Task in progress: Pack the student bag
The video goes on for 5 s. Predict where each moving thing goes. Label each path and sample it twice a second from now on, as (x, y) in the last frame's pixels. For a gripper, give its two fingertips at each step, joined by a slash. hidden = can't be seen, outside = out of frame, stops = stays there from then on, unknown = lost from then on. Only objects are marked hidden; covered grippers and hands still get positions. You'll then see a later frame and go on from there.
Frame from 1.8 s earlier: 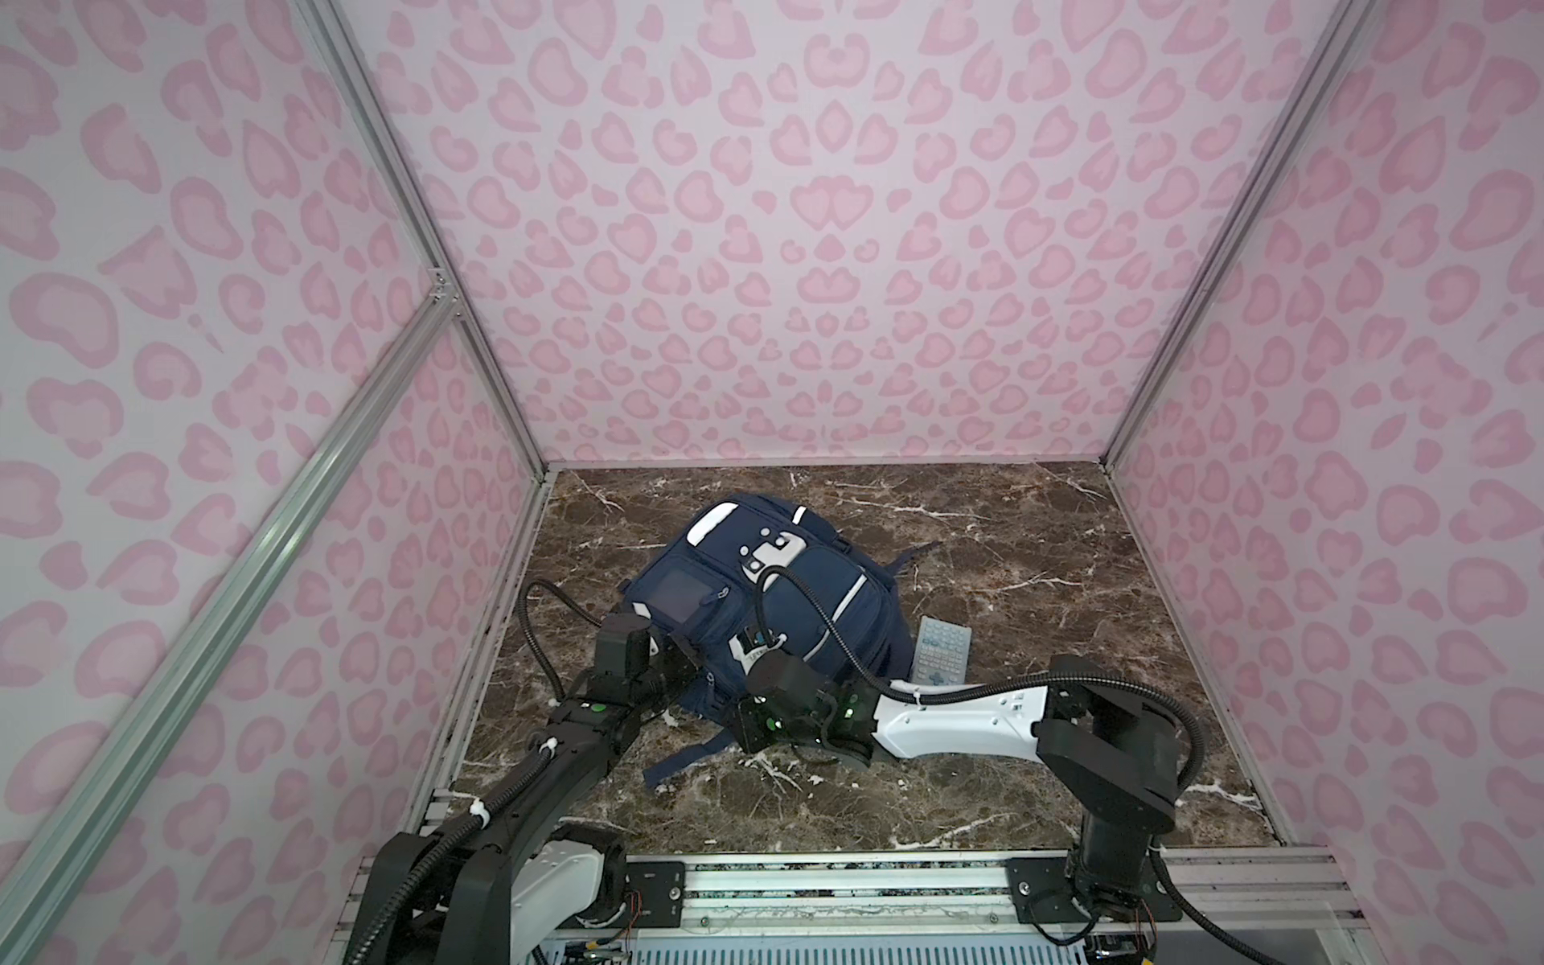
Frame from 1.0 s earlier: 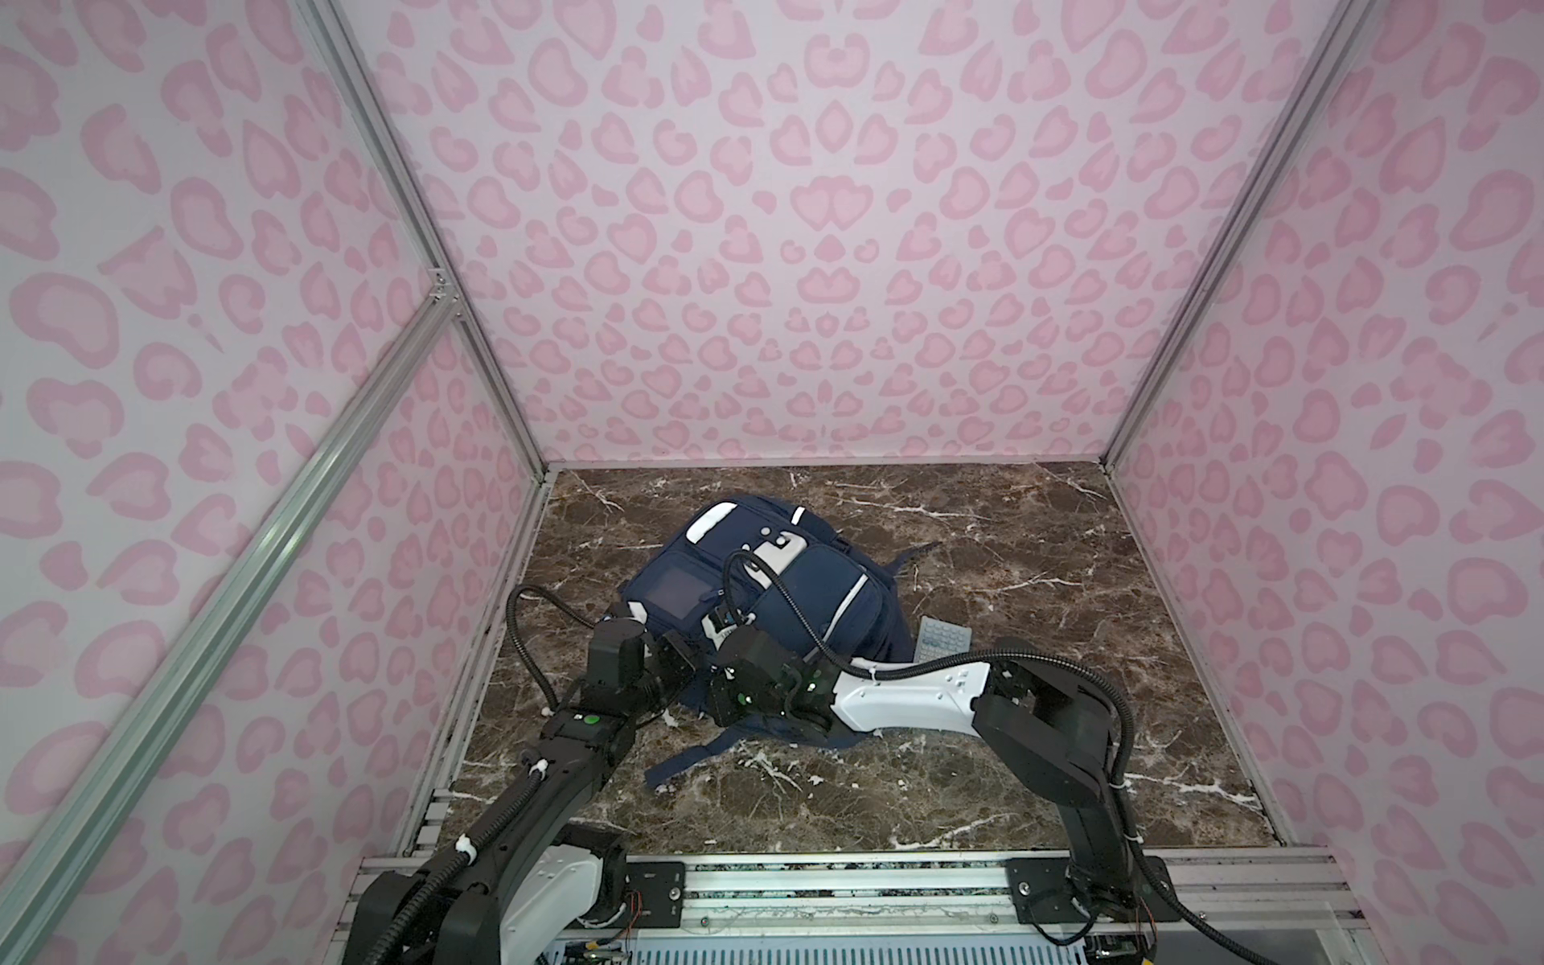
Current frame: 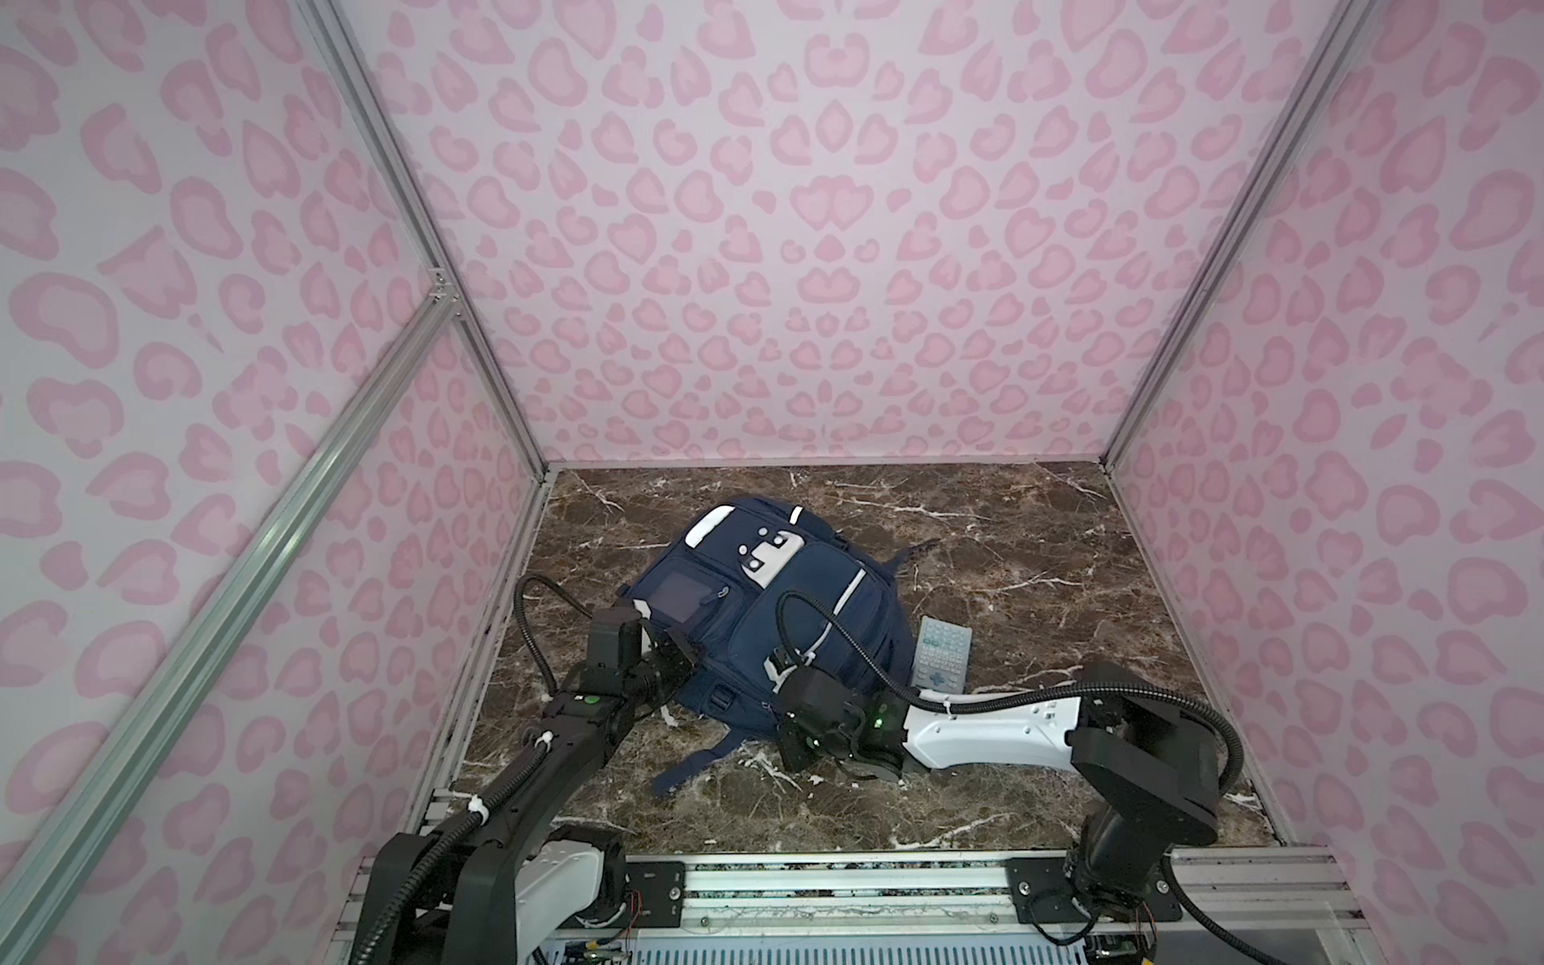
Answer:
robot's left gripper: (700, 647)/(701, 646) (701, 645)/(702, 644) (697, 651)/(720, 632) (731, 698)/(751, 677) (757, 669)/(759, 668) (759, 662)/(760, 660) (758, 669)/(762, 665) (750, 675)/(765, 659) (766, 673)/(768, 671) stops
robot's right gripper: (779, 730)/(779, 730) (840, 721)/(840, 721) (832, 721)/(832, 720) (823, 716)/(824, 716) (817, 716)/(826, 710) (809, 712)/(829, 699) (810, 715)/(829, 701) (797, 706)/(797, 706) (779, 725)/(790, 712) (786, 717)/(789, 714) (791, 715)/(792, 715)

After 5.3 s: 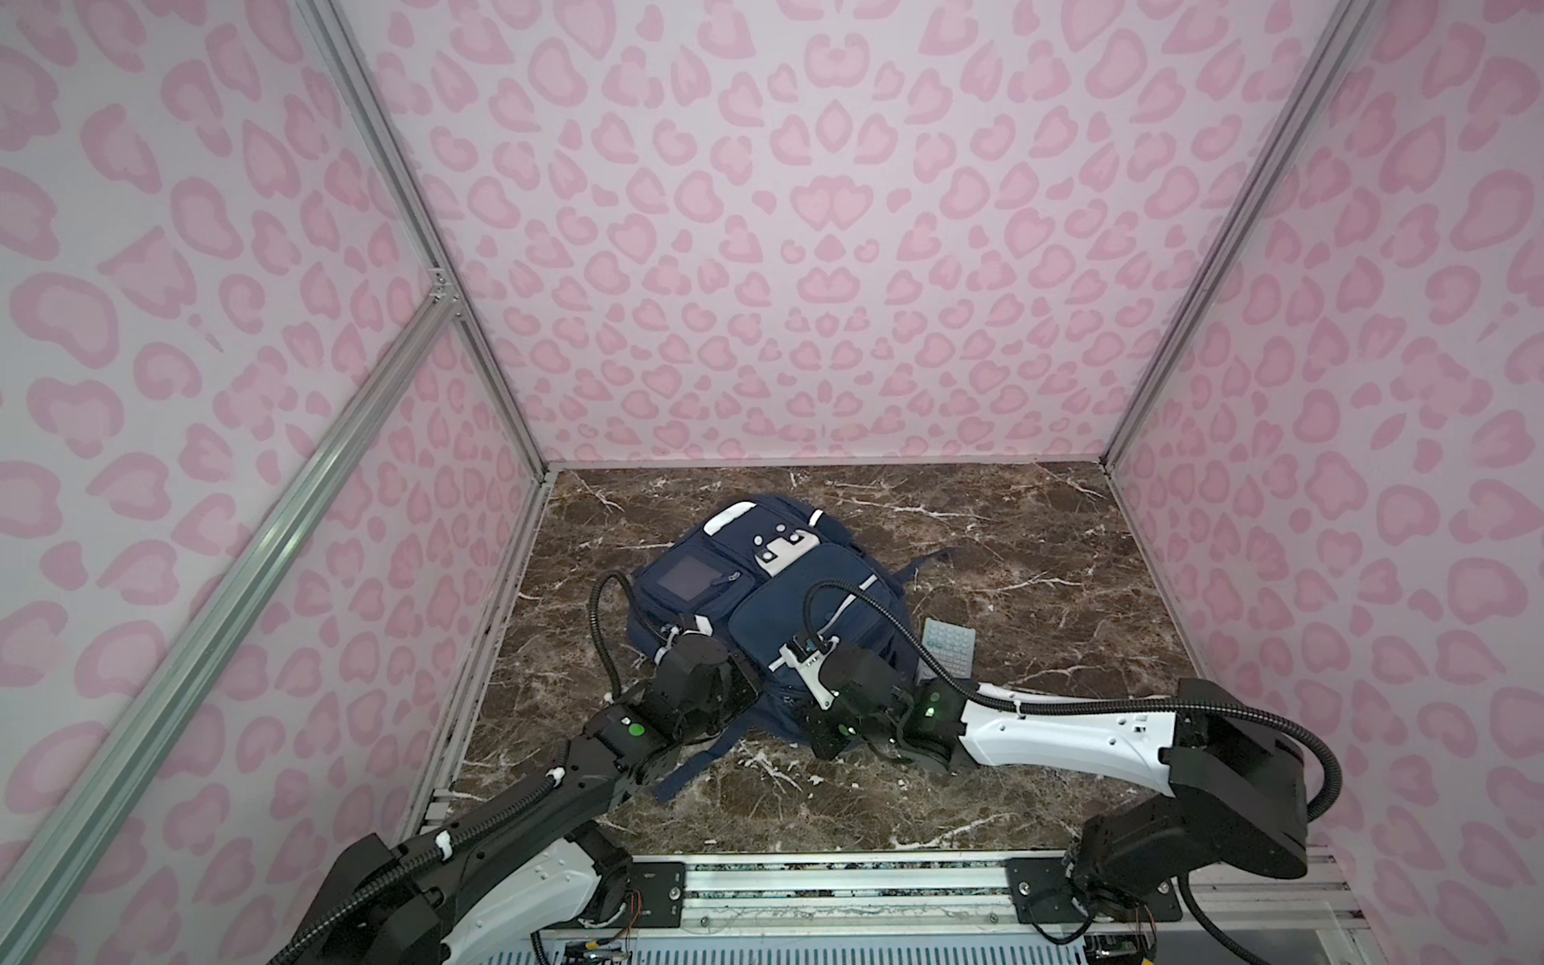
robot's left gripper: (758, 669)/(760, 668) (753, 670)/(755, 669) (729, 664)/(731, 662) (639, 624)/(672, 599) (707, 697)/(729, 672) (712, 674)/(714, 672) (711, 674)/(713, 672) (656, 654)/(676, 637) (690, 696)/(713, 671) (705, 675)/(707, 672) (702, 676)/(704, 674)
robot's right gripper: (798, 711)/(799, 711) (836, 715)/(837, 715) (878, 663)/(879, 663) (772, 711)/(773, 711) (737, 710)/(737, 709) (775, 708)/(775, 708) (852, 652)/(853, 651) (809, 685)/(809, 684) (780, 695)/(780, 694) (829, 658)/(830, 658) (838, 635)/(866, 619)

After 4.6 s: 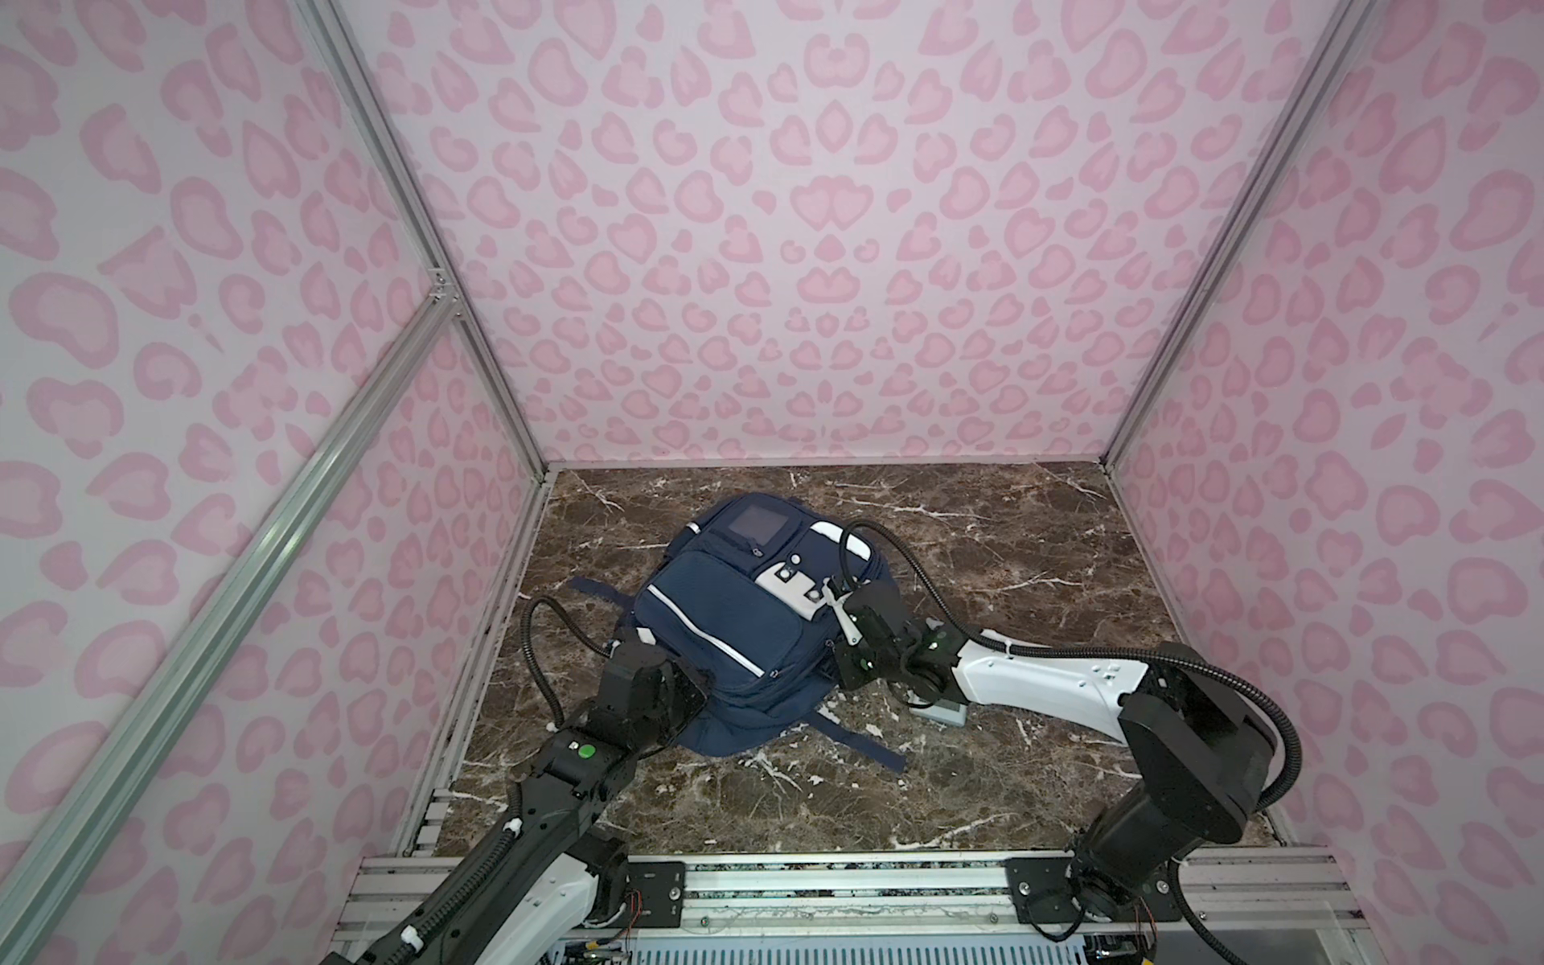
robot's left gripper: (706, 676)/(708, 674) (700, 671)/(702, 669) (682, 672)/(685, 670) (681, 669)/(684, 668) (648, 623)/(674, 607) (697, 647)/(717, 639) (714, 654)/(728, 647) (692, 655)/(713, 645) (705, 650)/(708, 649) (674, 658)/(676, 657) (715, 676)/(716, 675)
robot's right gripper: (837, 650)/(837, 650) (833, 626)/(861, 605) (782, 652)/(786, 606) (762, 650)/(762, 648) (743, 646)/(743, 645) (735, 642)/(735, 641) (731, 643)/(731, 642) (728, 645)/(729, 644) (735, 643)/(735, 642) (746, 640)/(746, 640) (765, 653)/(781, 619)

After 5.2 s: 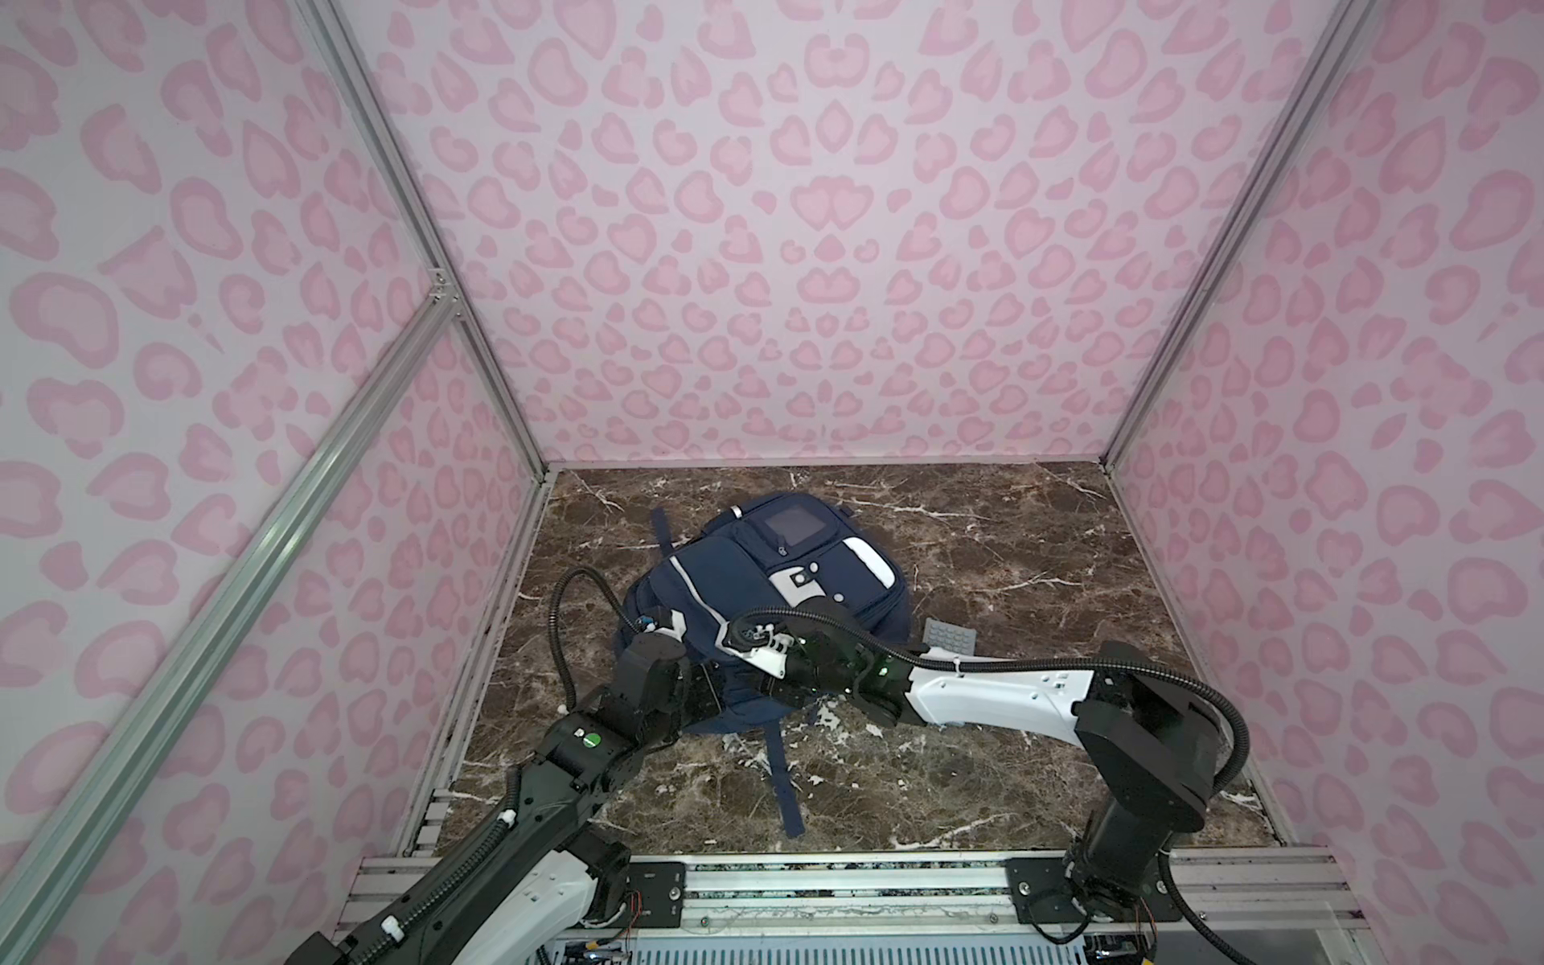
robot's left gripper: (721, 676)/(723, 675) (678, 657)/(680, 656) (722, 689)/(723, 688) (746, 691)/(748, 690) (674, 671)/(676, 670) (729, 707)/(731, 706) (754, 704)/(756, 704) (718, 677)/(720, 676) (756, 705)/(767, 704) (745, 650)/(807, 661) (820, 637)/(847, 651)
robot's right gripper: (738, 675)/(748, 642) (753, 656)/(753, 653) (810, 623)/(813, 611) (774, 677)/(781, 646) (793, 648)/(794, 647) (821, 617)/(832, 590) (770, 682)/(773, 665) (790, 665)/(791, 664) (824, 667)/(827, 652) (902, 605)/(959, 582) (944, 643)/(1001, 655)

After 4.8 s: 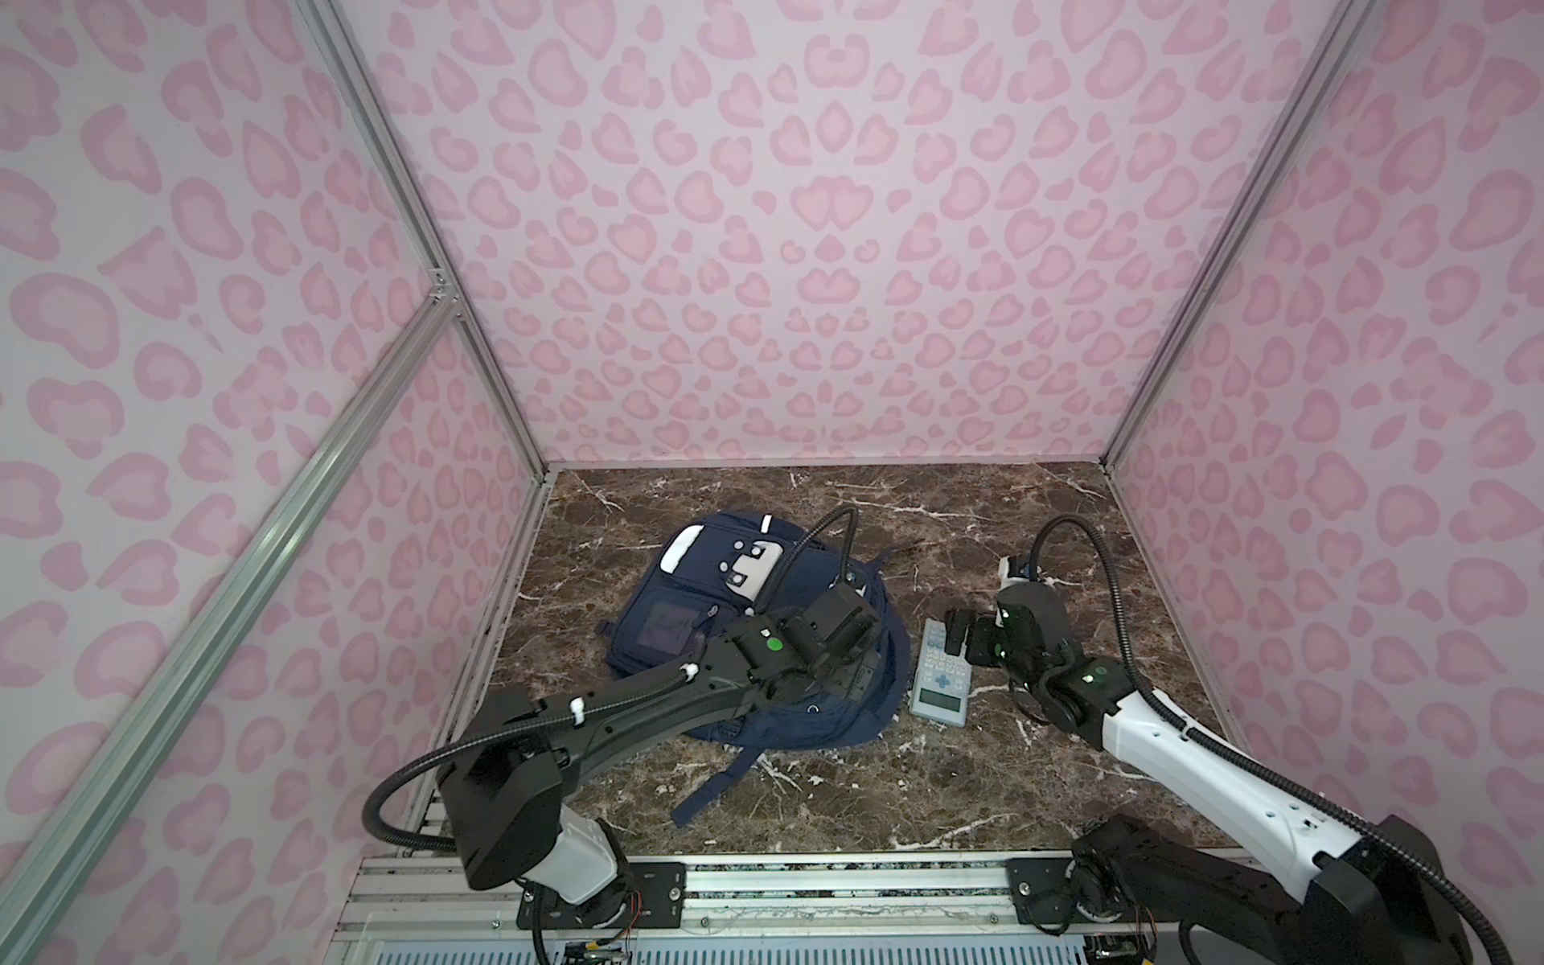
light grey calculator: (941, 671) (941, 671) (938, 668) (943, 668) (936, 666) (873, 655) (839, 647) (818, 659) (803, 654) hidden hidden
robot's left gripper: (807, 633)/(863, 662) (825, 629)/(827, 630) (811, 626)/(813, 627) (797, 618)/(799, 619) (800, 616)/(802, 616) (802, 606)/(804, 606) (809, 613)/(811, 613) stops
robot's right gripper: (946, 614)/(1005, 622) (926, 655)/(981, 668) (906, 641)/(958, 651) (923, 650)/(962, 655) (903, 633)/(947, 636) (807, 606)/(851, 611) (823, 647)/(858, 651) (797, 655)/(816, 655) (795, 660)/(826, 658) (790, 690)/(809, 679) (783, 678)/(805, 667)

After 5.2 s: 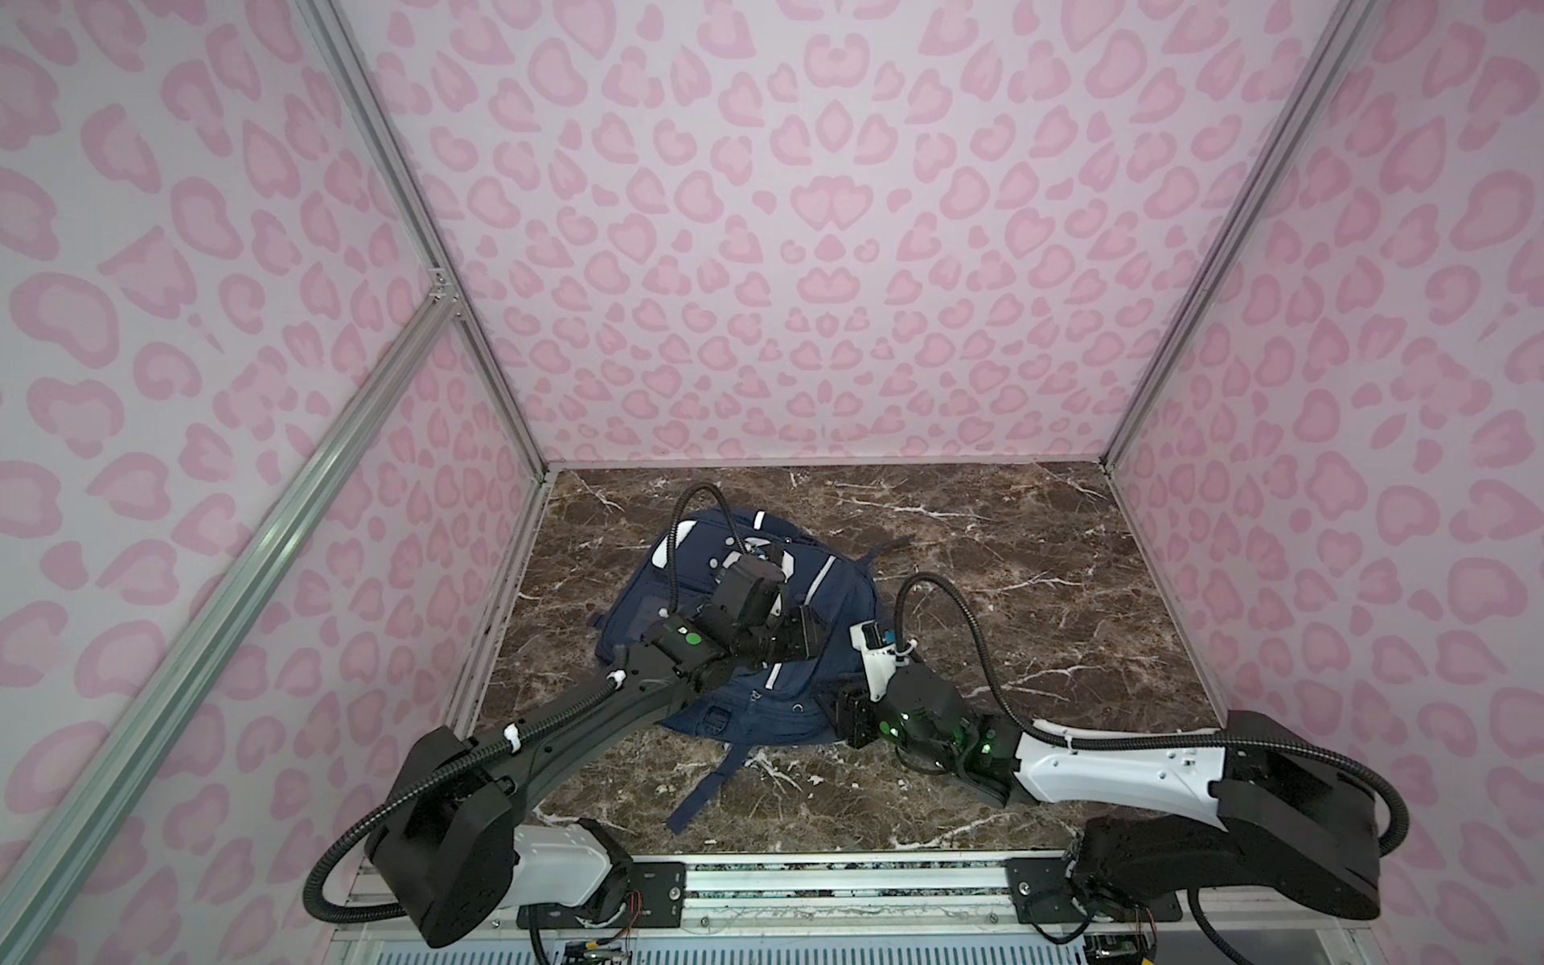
navy blue backpack: (748, 630) (750, 630) (750, 630) (750, 630) (750, 630) (750, 630) (766, 632) (782, 634) (782, 634) (787, 632) (799, 625)
robot's left gripper: (805, 631)/(829, 628) (717, 644)/(764, 632) (727, 661)/(735, 658) (739, 659)/(740, 659) (726, 658)/(727, 658) (726, 661)/(727, 661) (719, 631)/(720, 630) (709, 672)/(745, 652) (737, 663)/(740, 661) (729, 659)/(732, 657) (689, 591)/(719, 573)
robot's right gripper: (811, 693)/(836, 682) (761, 738)/(794, 725) (756, 717)/(776, 711) (753, 702)/(773, 697) (790, 713)/(791, 712) (836, 690)/(837, 689) (780, 721)/(781, 721) (770, 711)/(770, 711) (802, 700)/(803, 700) (887, 654)/(888, 654) (809, 695)/(810, 695)

